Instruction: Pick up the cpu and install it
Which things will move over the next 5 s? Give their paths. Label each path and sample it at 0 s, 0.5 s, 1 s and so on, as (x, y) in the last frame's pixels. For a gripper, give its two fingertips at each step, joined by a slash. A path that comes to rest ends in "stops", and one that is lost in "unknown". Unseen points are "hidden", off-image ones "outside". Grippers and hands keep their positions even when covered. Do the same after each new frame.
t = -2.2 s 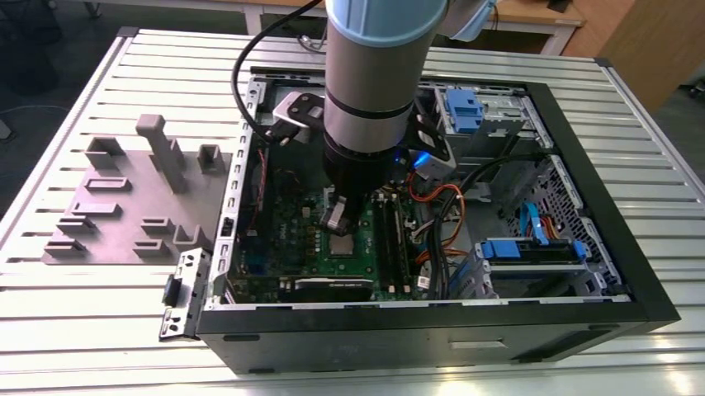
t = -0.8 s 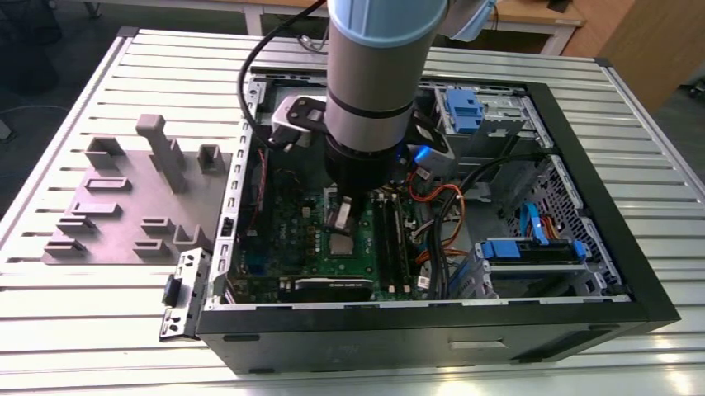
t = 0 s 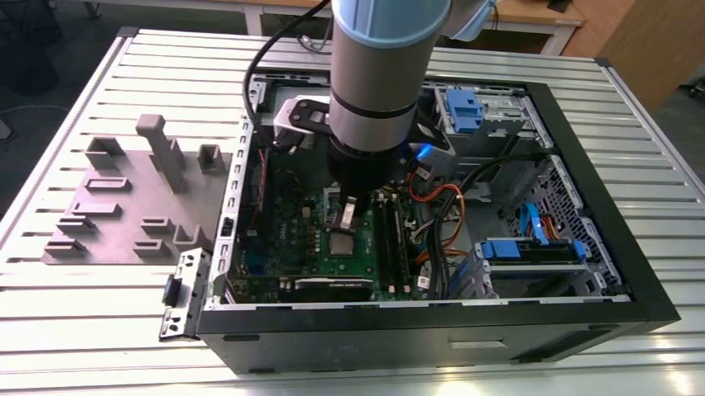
gripper: (356, 229)/(356, 229) (358, 228)/(358, 229) (358, 228)/(358, 229) (358, 228)/(358, 229) (361, 225)/(361, 226) (365, 218)/(365, 219) (365, 217)/(365, 218) (367, 214)/(367, 214) (369, 209)/(368, 210) (371, 205)/(371, 205) (372, 200)/(372, 200)

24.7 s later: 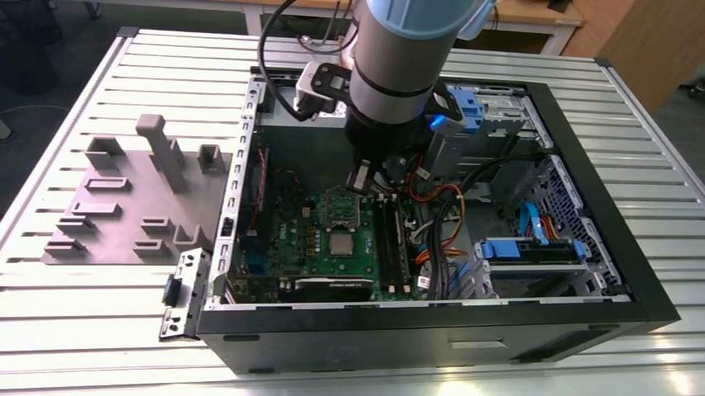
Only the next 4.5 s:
metal CPU socket load plate: (342, 209) (342, 211) (342, 213) (342, 215) (342, 219) (342, 224) (342, 229) (342, 234) (342, 239) (342, 243)
gripper: (365, 183)/(365, 183) (365, 185)/(365, 185) (366, 188)/(365, 188) (365, 190)/(365, 191) (365, 194)/(365, 195) (366, 198)/(365, 199) (365, 201)/(365, 202) (365, 204)/(365, 205) stops

